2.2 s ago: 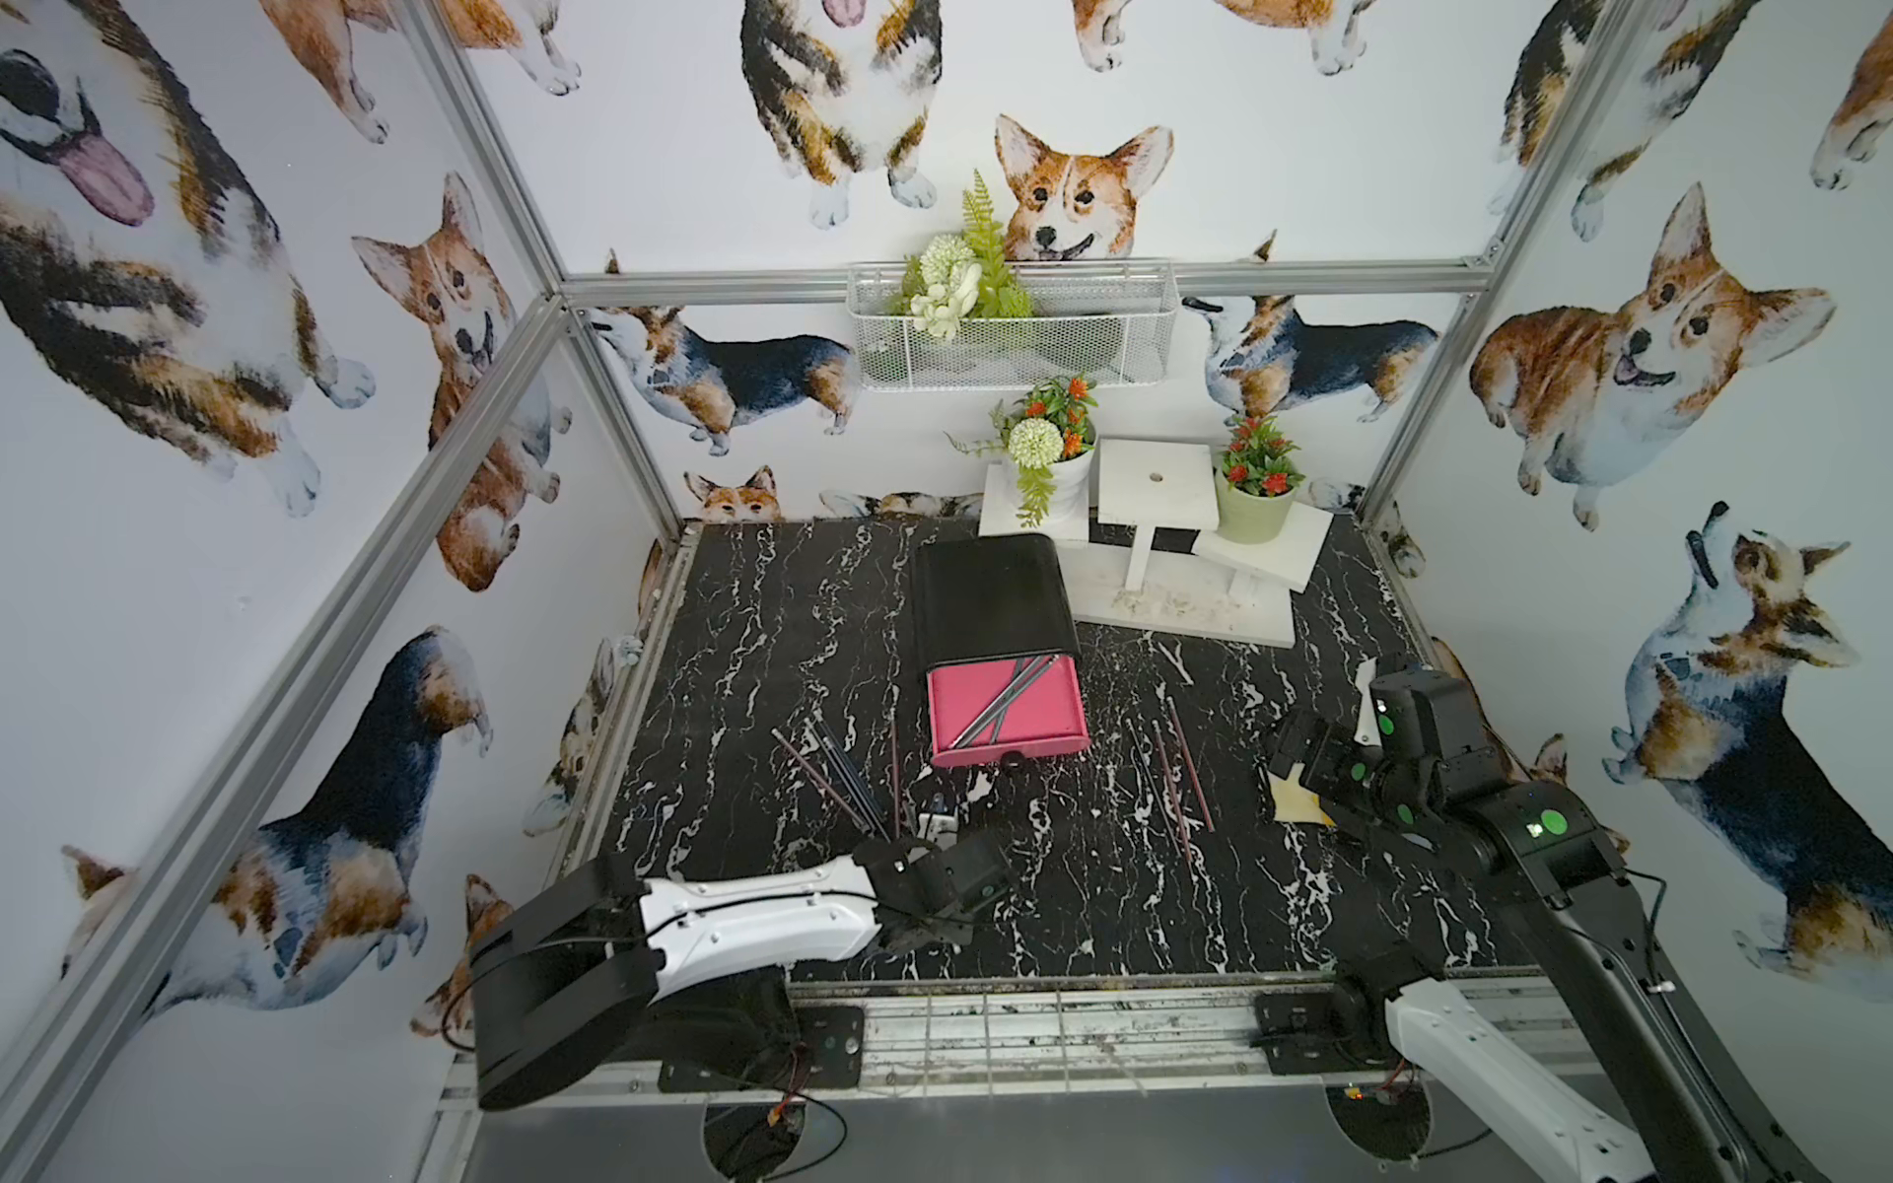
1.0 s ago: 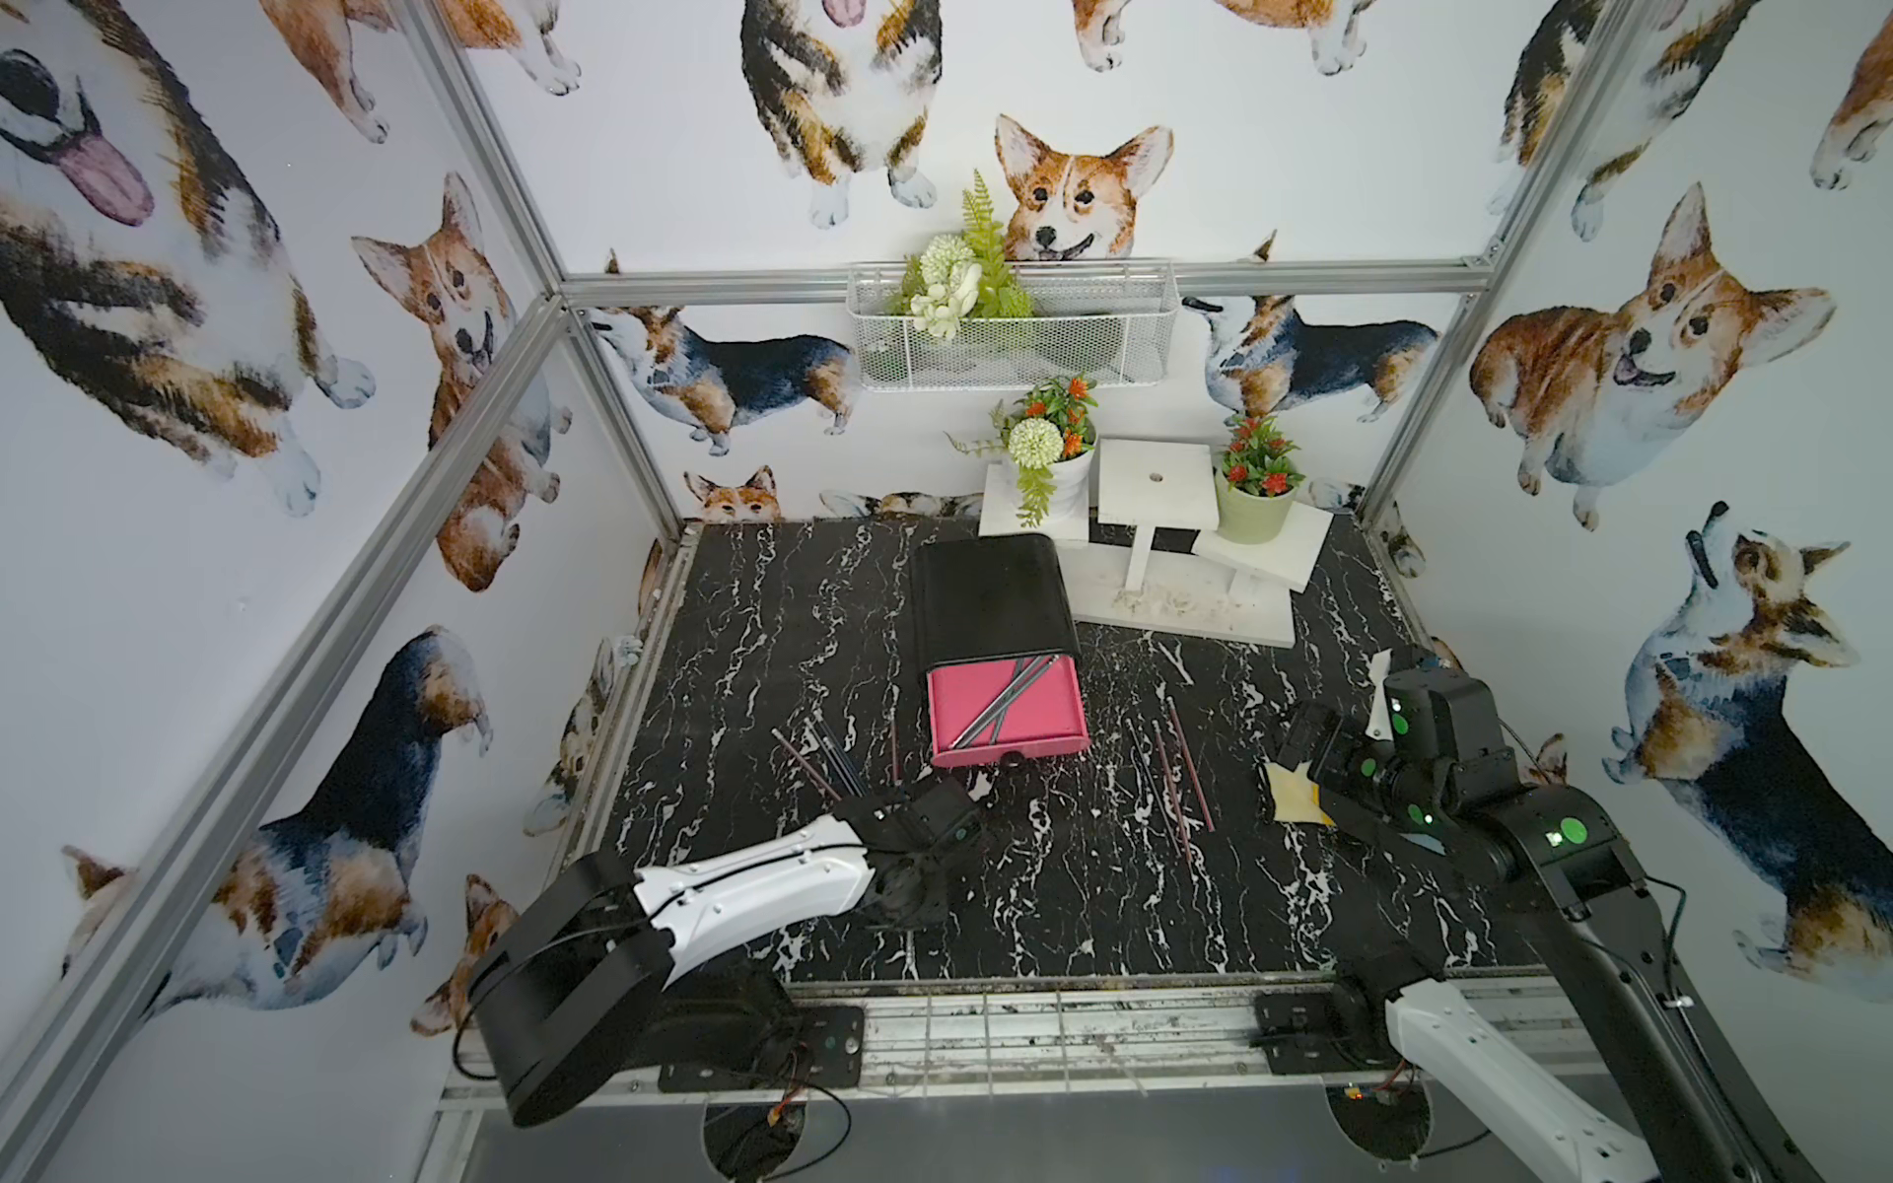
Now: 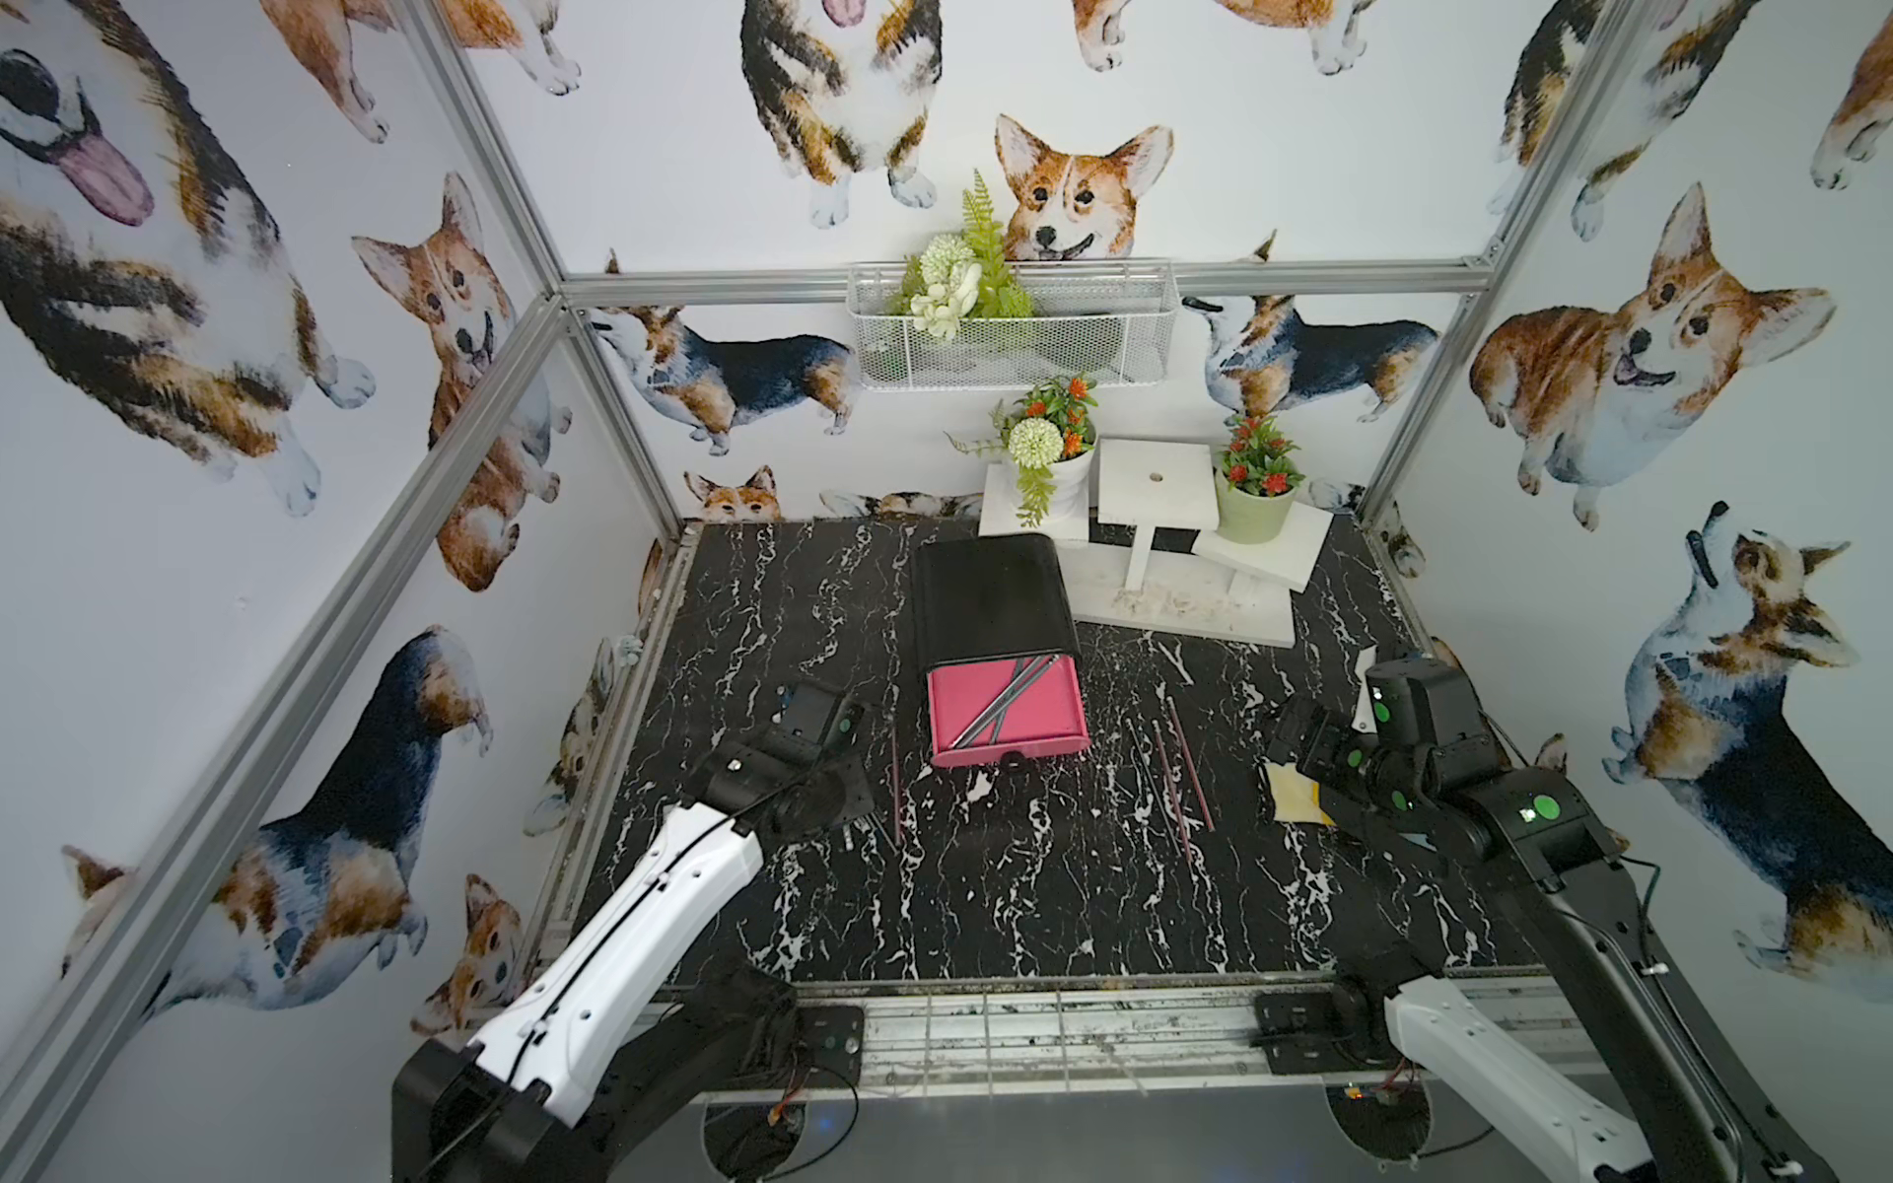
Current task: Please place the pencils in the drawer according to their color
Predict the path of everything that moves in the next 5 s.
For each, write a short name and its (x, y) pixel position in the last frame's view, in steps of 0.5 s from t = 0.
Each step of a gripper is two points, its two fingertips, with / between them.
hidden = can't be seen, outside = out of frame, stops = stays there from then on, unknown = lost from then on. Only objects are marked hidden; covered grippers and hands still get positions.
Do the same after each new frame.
grey-green pencil: hidden hidden (837, 701) (837, 701) (837, 701) (837, 701) (831, 678) (859, 639) (940, 648) (982, 707) (991, 719)
left gripper: (831, 781)/(872, 775) (815, 753)/(859, 744) (799, 724)/(846, 713) (802, 693)/(848, 681) (814, 680)/(857, 668) (823, 682)/(854, 674) (823, 656)/(838, 654) (850, 628)/(865, 631) (926, 656)/(940, 662) (972, 705)/(984, 714) (983, 715)/(995, 723)

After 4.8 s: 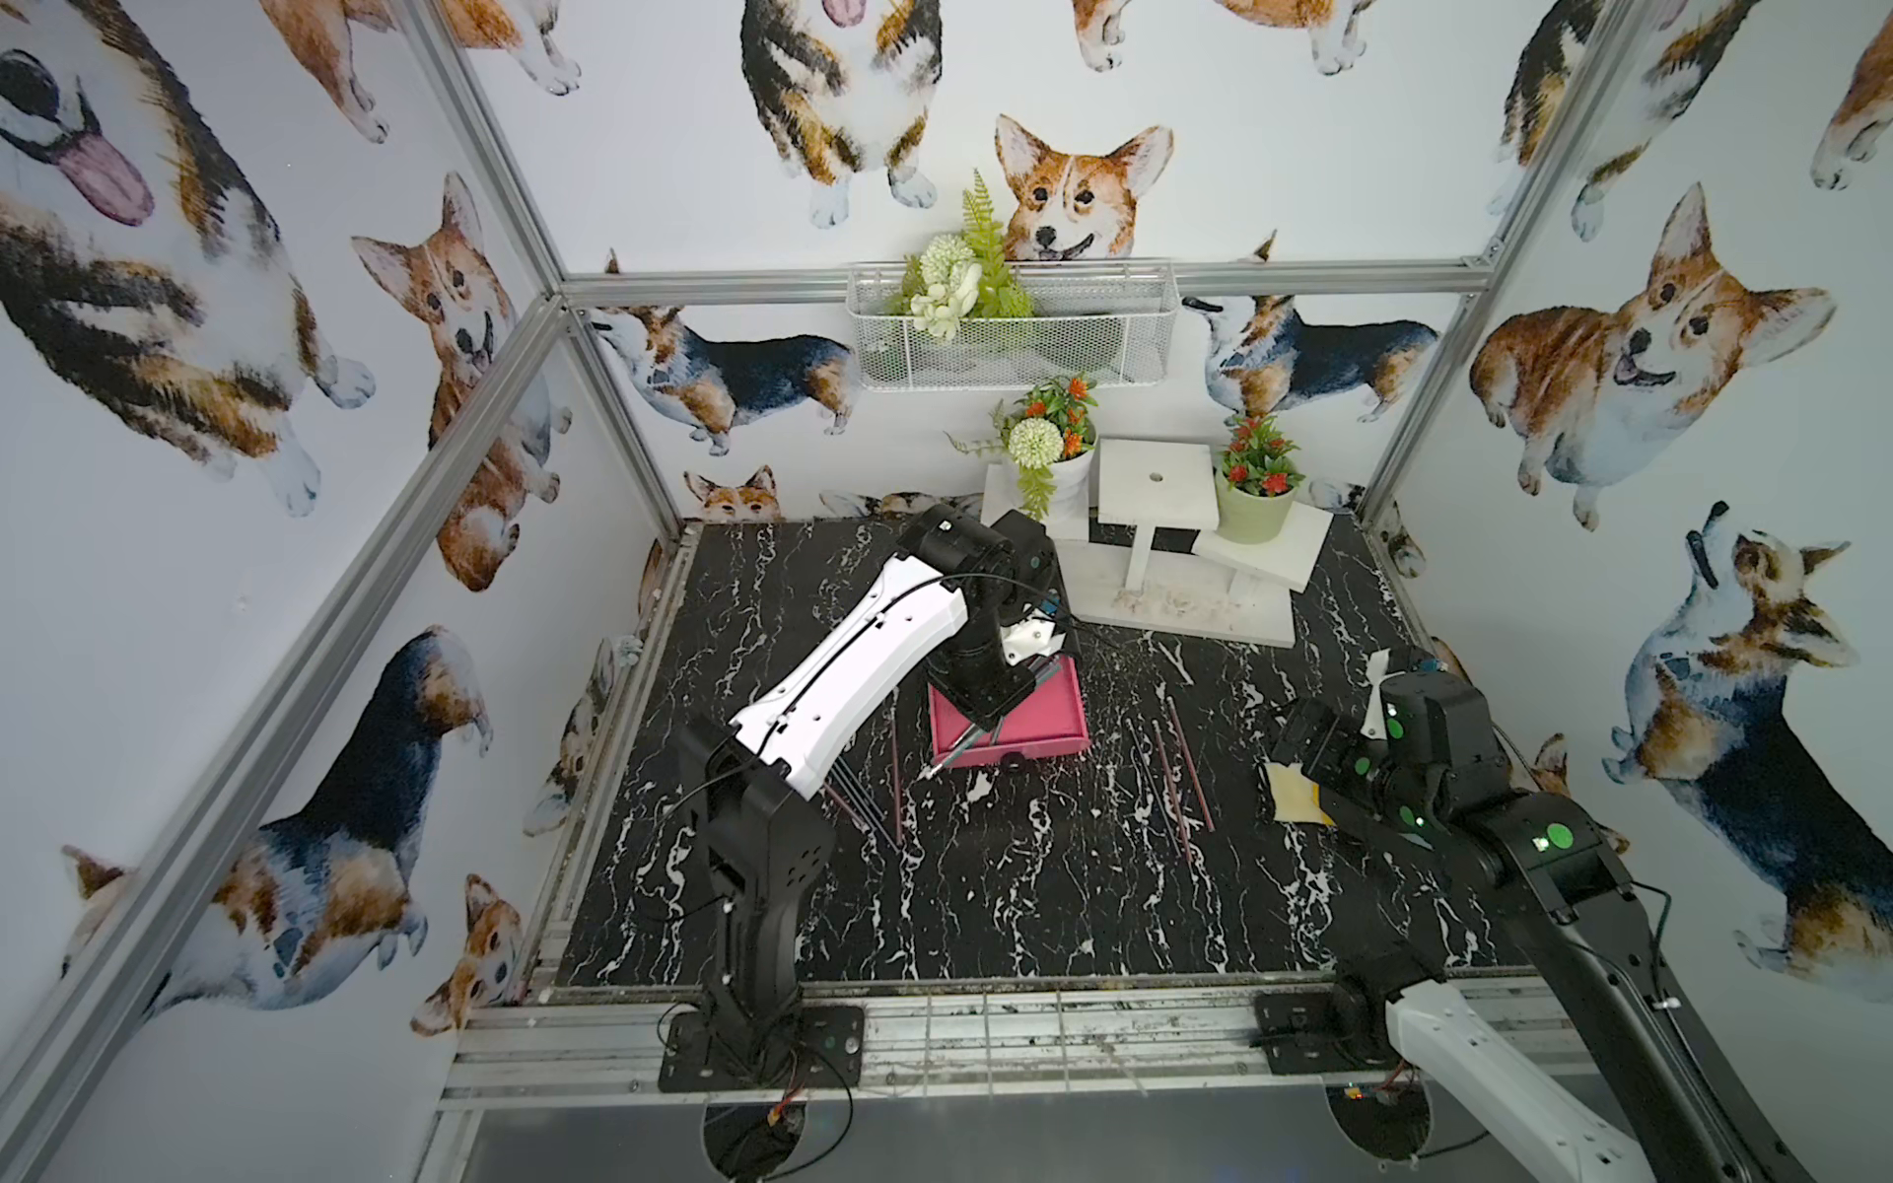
pink top drawer: (1006, 707) (1006, 707) (1006, 707) (1006, 707) (1006, 707) (1006, 707) (1006, 707) (1001, 679) (994, 633) stops
left gripper: (982, 716)/(994, 725) (985, 713)/(997, 722) (979, 686)/(1014, 701) (973, 670)/(1012, 685) (966, 665)/(1004, 679) (921, 665)/(955, 677) (838, 661)/(867, 690) (806, 661)/(832, 696) (808, 662)/(834, 698) (876, 701)/(899, 735) (949, 717)/(980, 744)
right gripper: (1272, 739)/(1298, 701) (1275, 742)/(1301, 704) (1275, 742)/(1301, 704) (1274, 742)/(1301, 703) (1259, 744)/(1285, 705) (1191, 766)/(1213, 727) (1114, 796)/(1124, 755) (1055, 774)/(1061, 738) (1009, 719)/(1014, 692) (1047, 726)/(1053, 692) (1106, 726)/(1117, 685)

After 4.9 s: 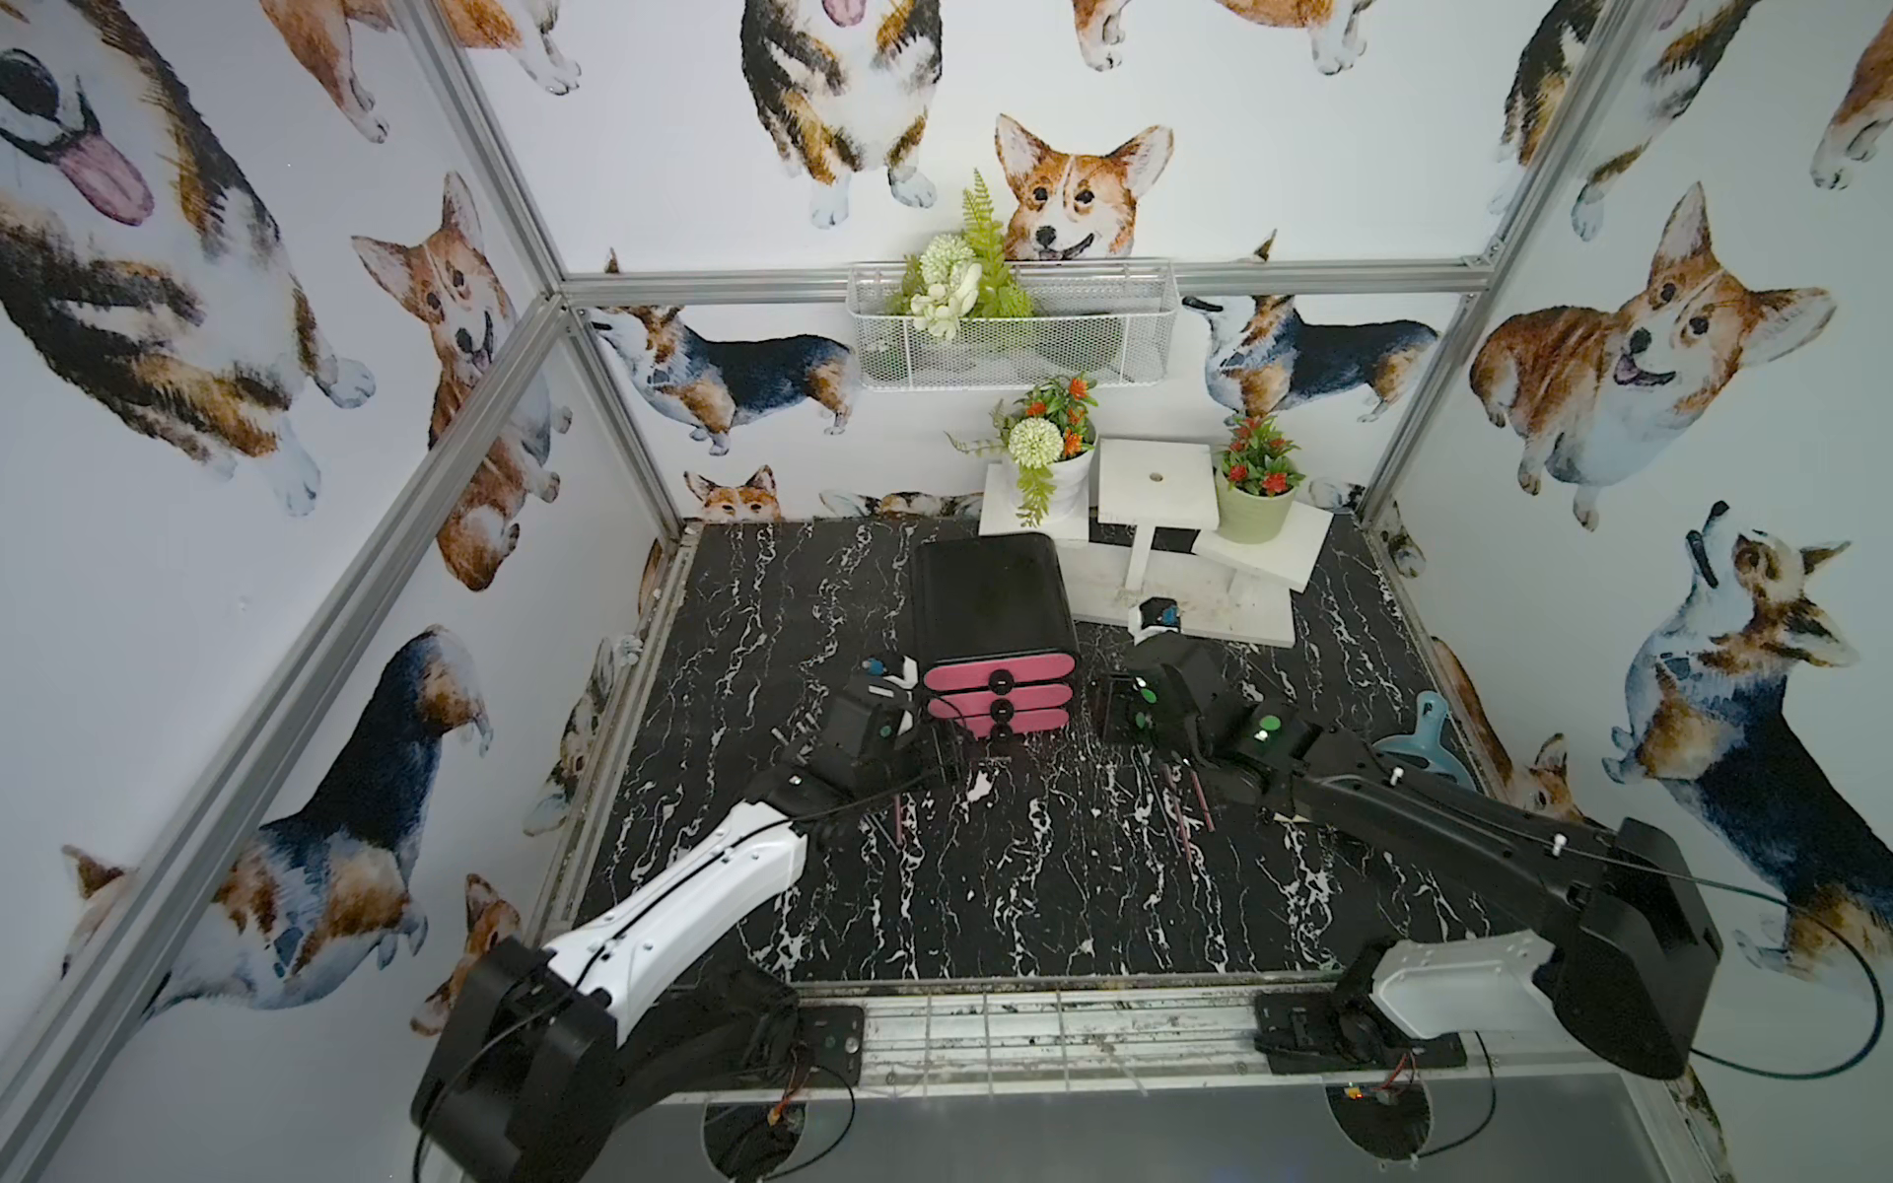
left gripper: (941, 722)/(970, 751) (985, 698)/(1021, 713) (1000, 695)/(1029, 704) (1003, 686)/(1023, 692) (945, 670)/(968, 688) (887, 654)/(912, 683) (855, 635)/(884, 670) (870, 619)/(897, 654) stops
right gripper: (1092, 728)/(1100, 686) (1165, 722)/(1183, 680) (1177, 725)/(1195, 683) (1177, 725)/(1195, 683) (1108, 728)/(1128, 691) (1038, 731)/(1061, 699) (987, 727)/(1015, 700) (986, 710)/(1017, 694) (993, 698)/(1015, 687) (996, 695)/(1012, 689) (999, 719)/(1014, 713)

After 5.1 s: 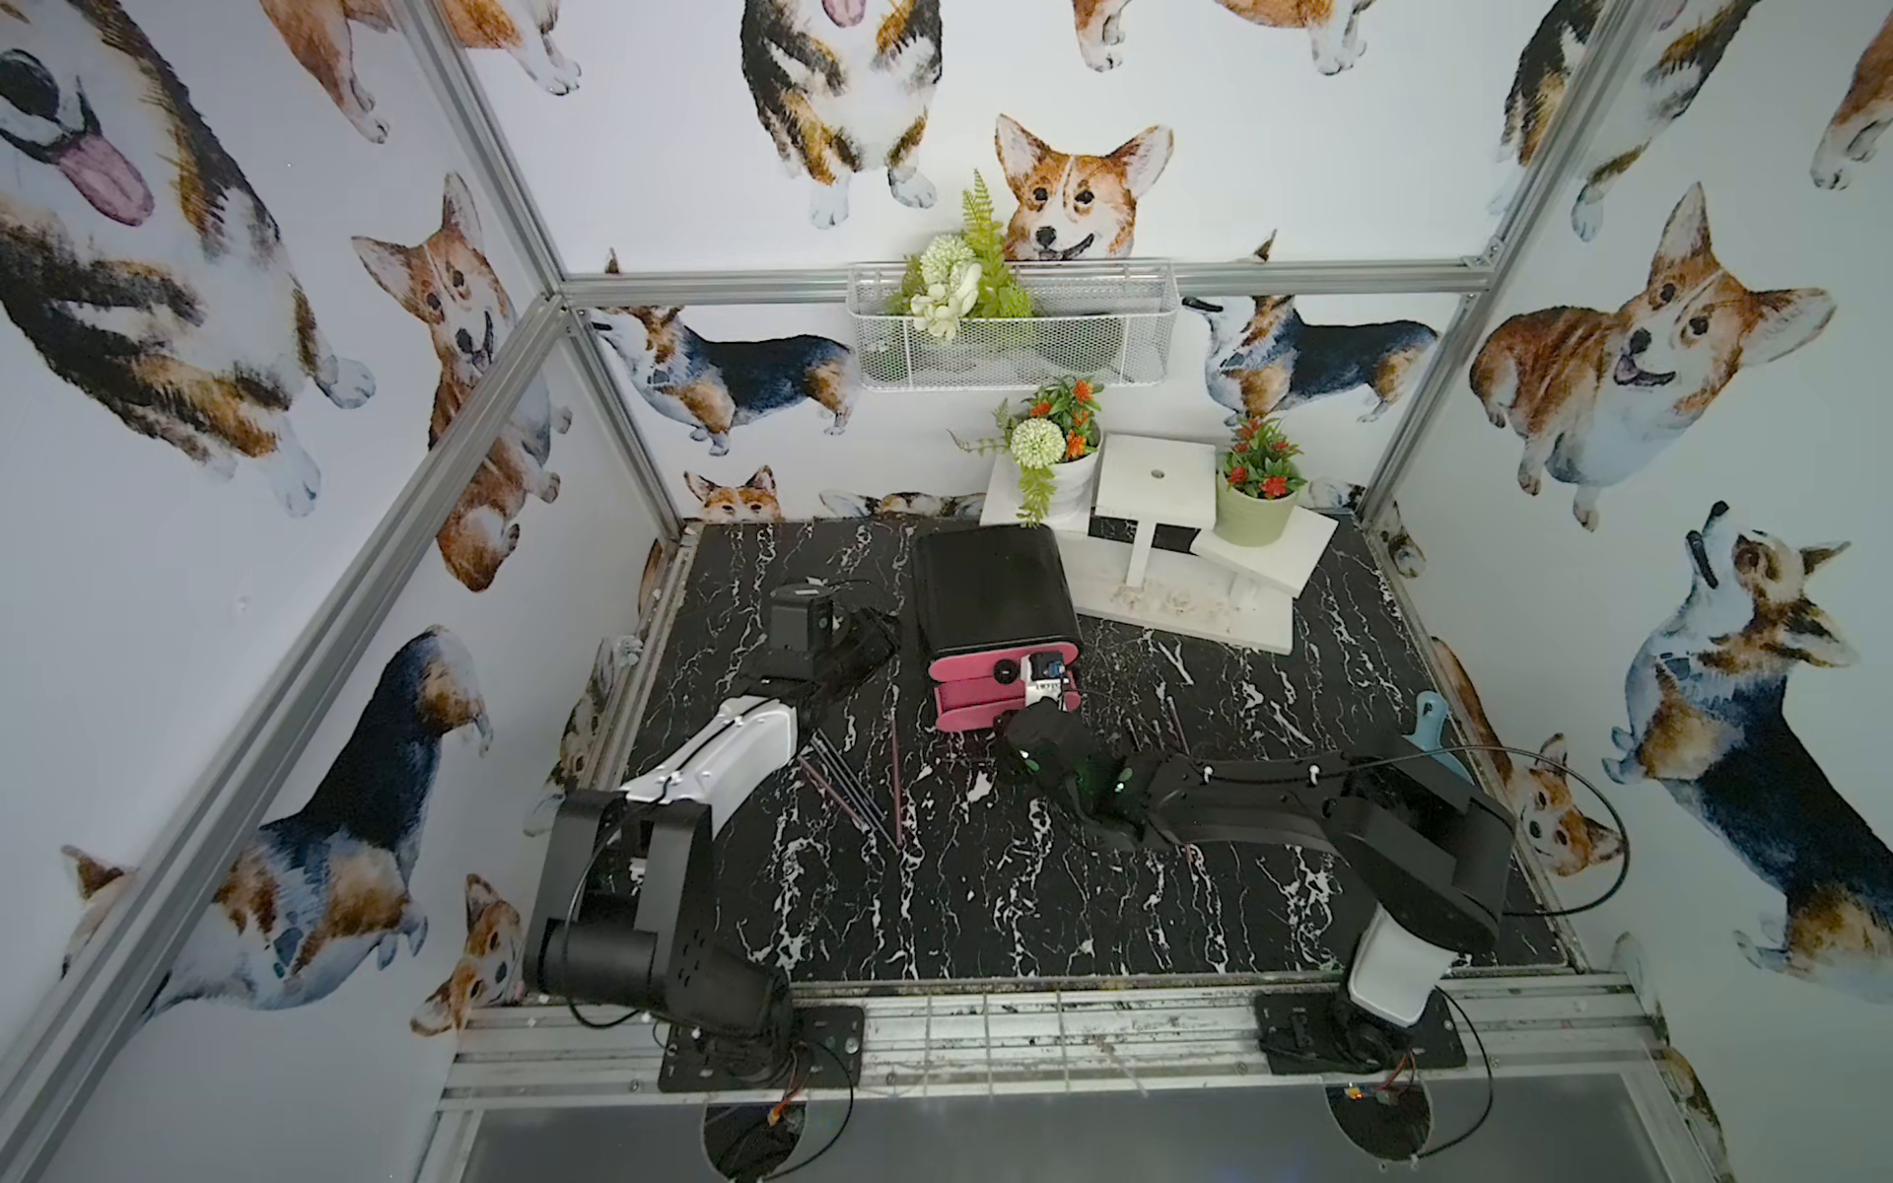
red pencil: (1192, 766) (1192, 766) (1192, 766) (1192, 766) (1192, 766) (1192, 766) (1192, 766) (1192, 766) (1182, 766) (1133, 766) (1084, 766)
pink middle drawer: (1003, 674) (1012, 702) (1018, 720) stops
left gripper: (881, 609)/(902, 642) (881, 609)/(902, 642) (880, 609)/(901, 643) (876, 609)/(897, 644) (861, 621)/(889, 657) (855, 631)/(885, 667) (850, 636)/(880, 671) (845, 639)/(874, 675) stops
right gripper: (1000, 725)/(1014, 719) (1011, 754)/(1026, 748) (1023, 776)/(1038, 764) (1036, 787)/(1053, 758) (1173, 766)/(1193, 733) (1195, 777)/(1230, 770) (1190, 780)/(1222, 779) (1188, 779)/(1212, 777) (1176, 779)/(1193, 776) (1127, 786)/(1141, 780) (1079, 793)/(1089, 785)

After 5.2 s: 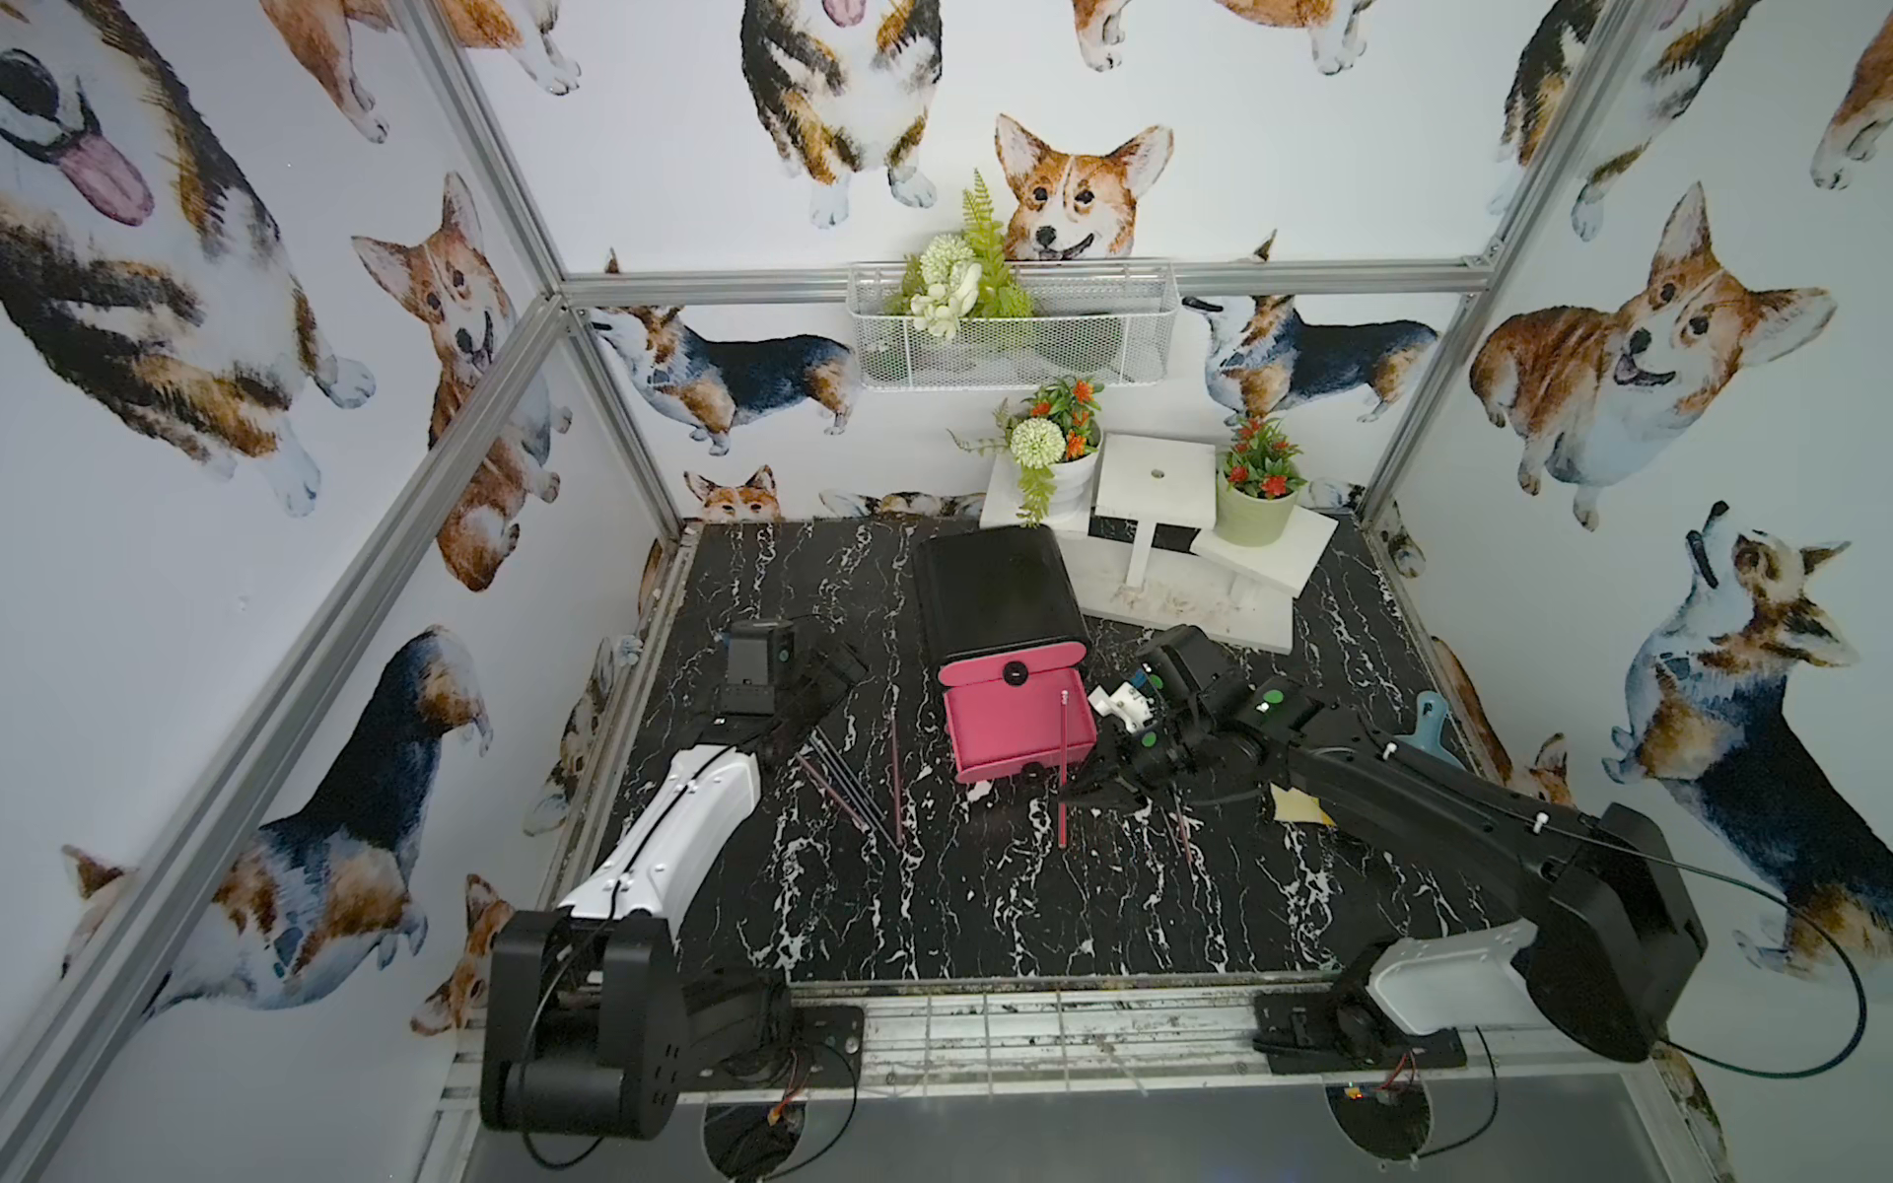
red pencil: (1065, 766) (953, 766) (842, 766) (780, 738) (731, 702) (715, 704) (707, 716) (701, 733) (705, 746) (711, 754) (722, 748)
left gripper: (831, 645)/(861, 680) (838, 654)/(861, 680) (845, 664)/(861, 680) (805, 655)/(818, 667) (753, 641)/(765, 651) (735, 653)/(746, 662) (725, 671)/(737, 680) (716, 689)/(731, 698) (709, 710)/(724, 715) stops
right gripper: (1059, 796)/(1068, 787) (1043, 770)/(1058, 771) (1027, 744)/(1049, 754) (1085, 738)/(1109, 738) (1162, 737)/(1186, 722) (1202, 734)/(1226, 711) (1233, 731)/(1257, 701) (1260, 742)/(1284, 707) (1264, 732)/(1290, 696) (1257, 726)/(1284, 692) (1245, 718)/(1271, 686)

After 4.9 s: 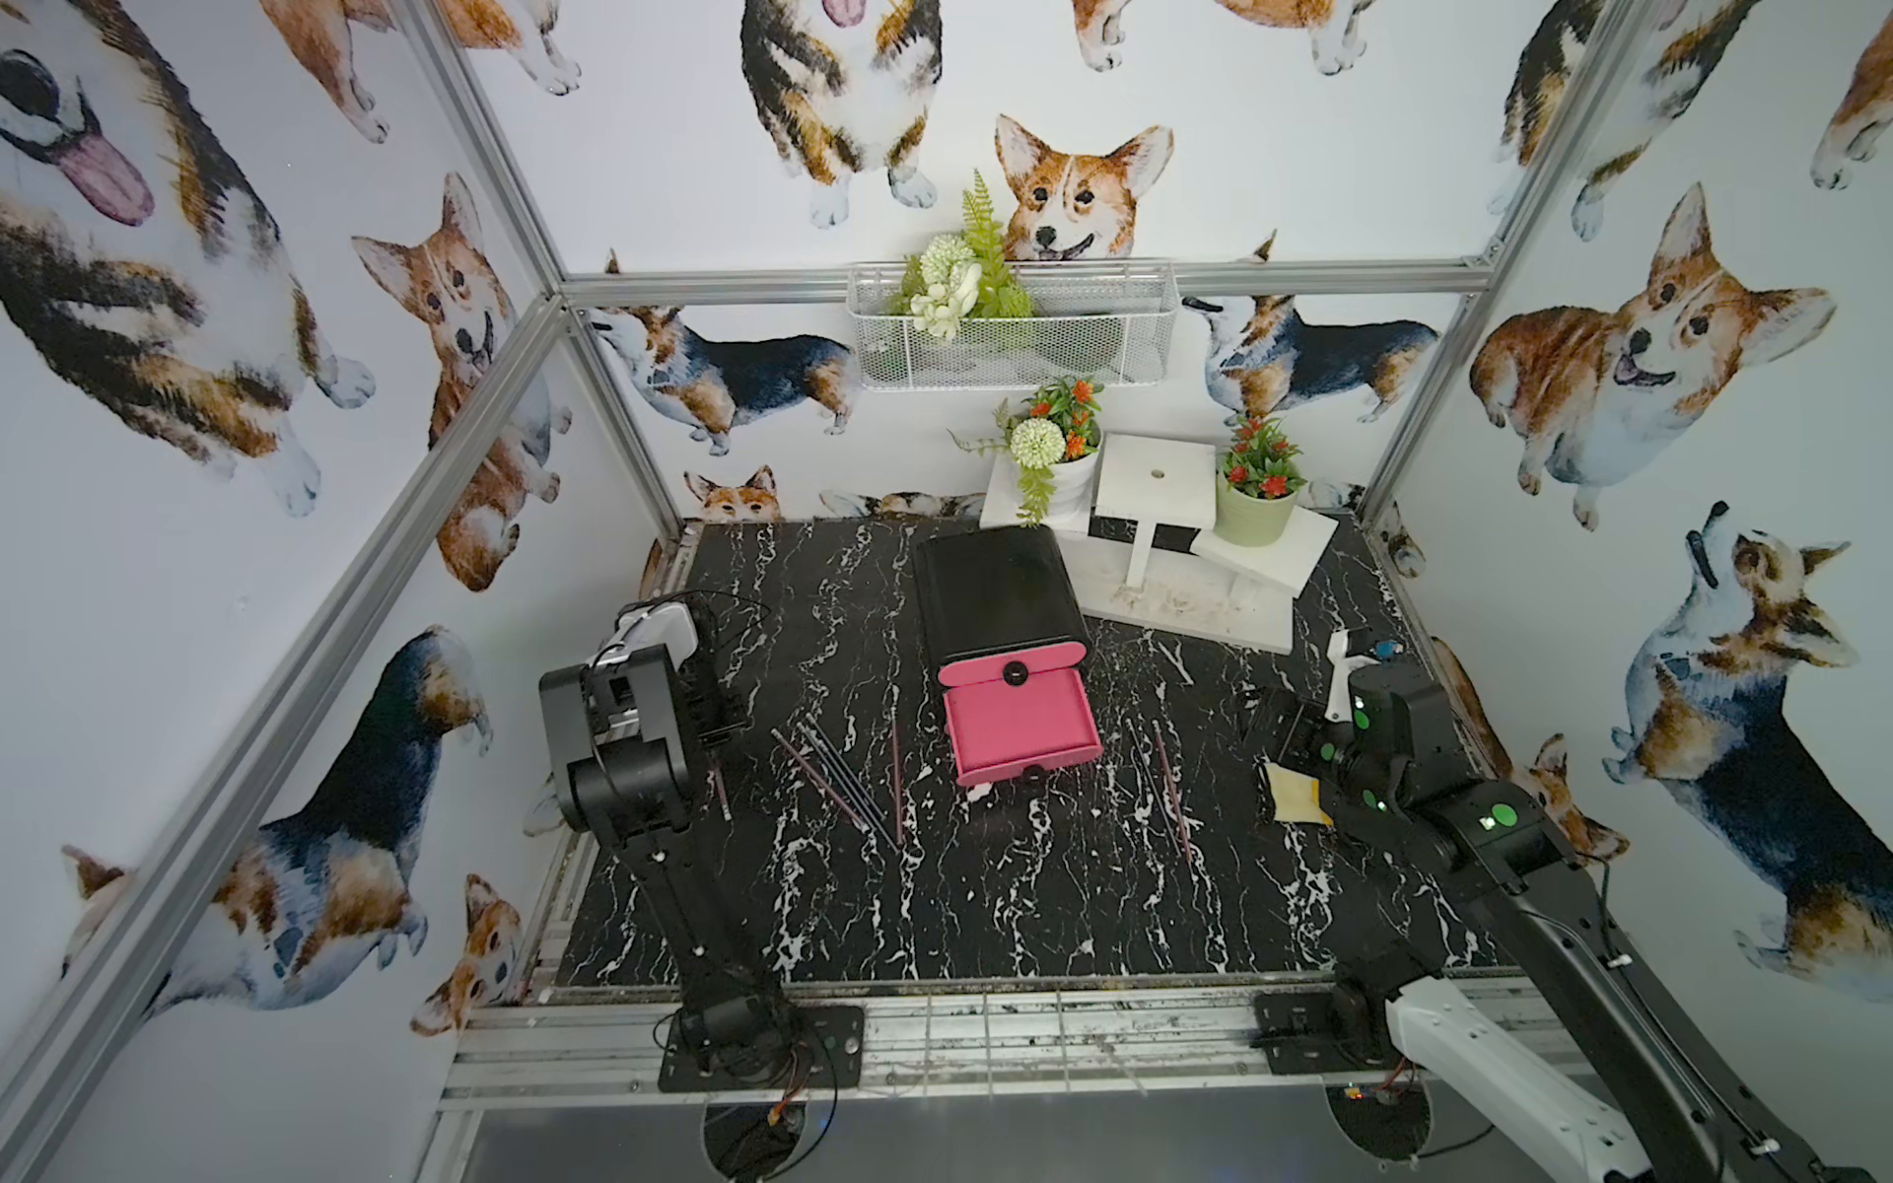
red pencil: (716, 757) (745, 713) (847, 693) (967, 680) (1015, 726) stops
left gripper: (707, 728)/(725, 728) (737, 698)/(752, 696) (835, 691)/(848, 693) (950, 689)/(962, 697) (1003, 732)/(1014, 741) (1000, 754)/(1012, 762) (997, 746)/(1009, 755) (997, 739)/(1009, 748) (997, 736)/(1014, 745) (994, 725)/(1024, 740) (982, 716)/(1014, 731)

